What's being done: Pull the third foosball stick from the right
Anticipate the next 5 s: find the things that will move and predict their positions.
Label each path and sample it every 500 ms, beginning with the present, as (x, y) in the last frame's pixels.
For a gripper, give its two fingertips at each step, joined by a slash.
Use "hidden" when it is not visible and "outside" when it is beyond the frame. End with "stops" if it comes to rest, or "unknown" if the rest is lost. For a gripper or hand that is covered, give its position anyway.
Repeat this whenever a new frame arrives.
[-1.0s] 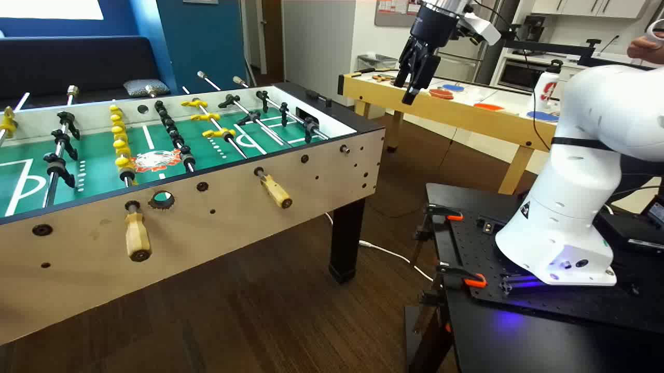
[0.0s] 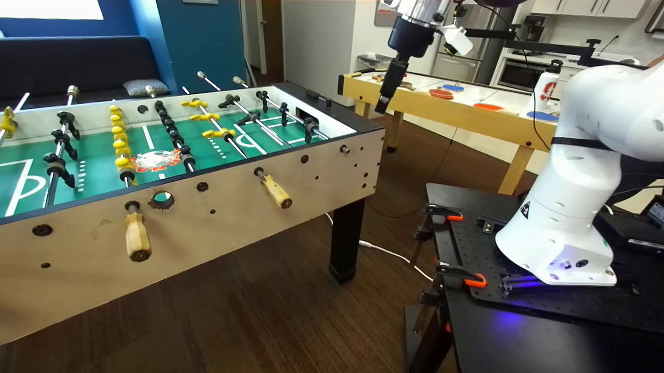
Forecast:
gripper: (384, 99)/(378, 111) (355, 121)/(333, 129) (330, 139)/(302, 145) (317, 154)/(285, 160) (314, 159)/(282, 163) (303, 177)/(271, 183) (297, 181)/(266, 190) (294, 181)/(264, 189) (288, 187)/(266, 194) (283, 192)/(270, 196) (285, 196)/(272, 200)

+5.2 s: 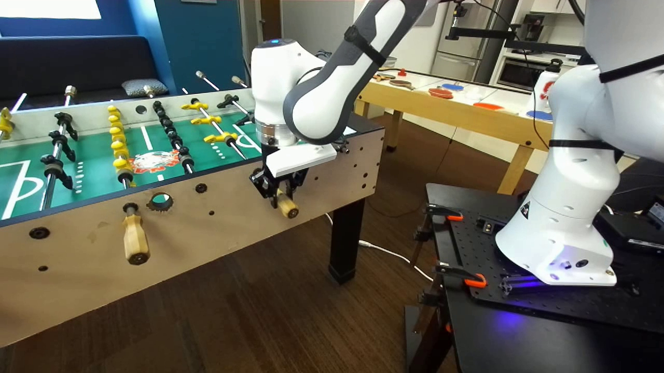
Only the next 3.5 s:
foosball rod with wooden handle and yellow players: (247, 161) (253, 168) (259, 175) (267, 184) (273, 190) stops
gripper: (288, 200)/(275, 205) (297, 211)/(284, 217) (307, 222)/(294, 229) (320, 237)/(305, 245) (331, 250)/(313, 263) (349, 263)/(316, 295) (319, 210)/(281, 234) (312, 155)/(275, 169)

